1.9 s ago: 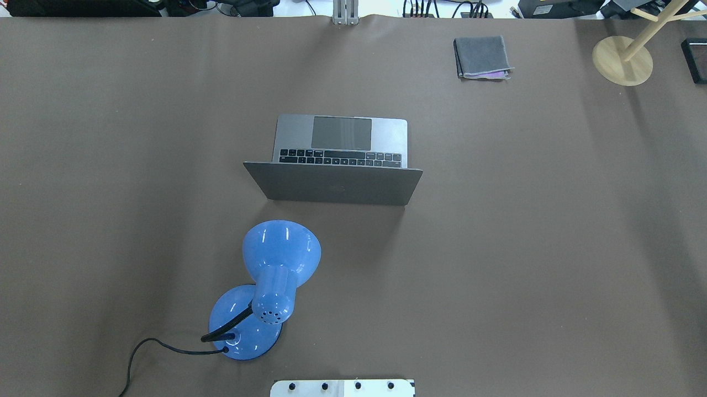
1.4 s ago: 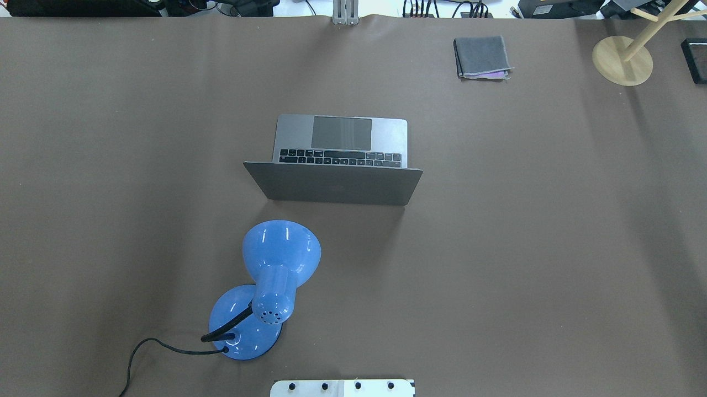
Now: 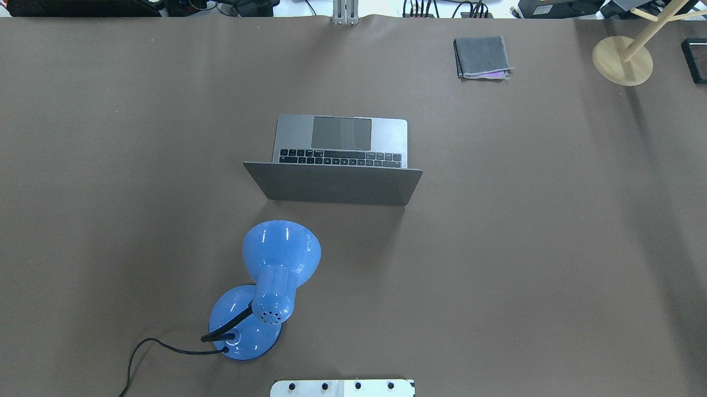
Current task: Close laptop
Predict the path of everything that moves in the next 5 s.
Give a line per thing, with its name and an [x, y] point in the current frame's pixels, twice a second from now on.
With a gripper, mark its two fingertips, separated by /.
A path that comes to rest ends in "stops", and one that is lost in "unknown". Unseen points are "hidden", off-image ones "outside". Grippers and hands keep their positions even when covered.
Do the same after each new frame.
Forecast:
robot's left gripper: outside outside outside/[26, 110] [99, 141]/[126, 153] [157, 181]/[172, 185] [219, 215]/[219, 215] [253, 224]/[253, 224] [263, 218]/[263, 218] [265, 206]/[265, 206] [264, 183]/[264, 183] [263, 169]/[263, 169]
robot's right gripper: outside outside [698, 167]/outside [608, 170]/[632, 175] [540, 200]/[543, 201] [481, 213]/[481, 213] [431, 209]/[431, 209] [416, 204]/[416, 204] [407, 202]/[407, 202] [407, 199]/[407, 199] [405, 182]/[405, 182]

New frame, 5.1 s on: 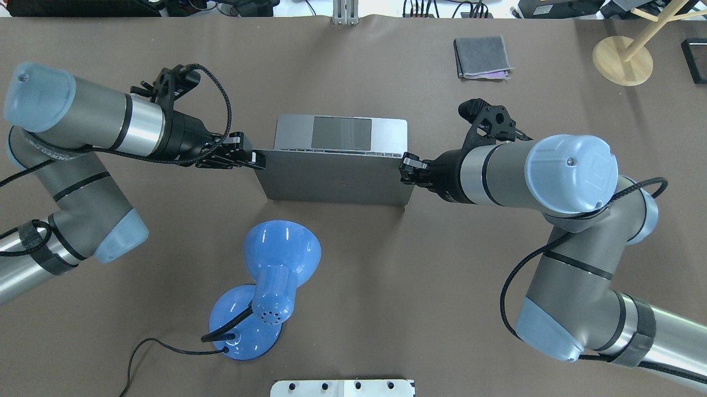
robot's left gripper: [264, 164]/[264, 164] [264, 148]/[264, 148] [266, 133]/[266, 133] [268, 123]/[268, 123] [269, 119]/[269, 119] [271, 125]/[271, 125] [278, 142]/[278, 142] [276, 134]/[276, 134] [219, 120]/[226, 119] [63, 97]/[97, 102] outside
robot's right gripper: [405, 177]/[405, 177] [408, 158]/[408, 158] [409, 144]/[409, 144] [410, 143]/[410, 143] [409, 143]/[409, 143] [412, 146]/[412, 146] [411, 155]/[411, 155] [416, 138]/[416, 138] [478, 130]/[486, 132] [608, 135]/[650, 137] outside

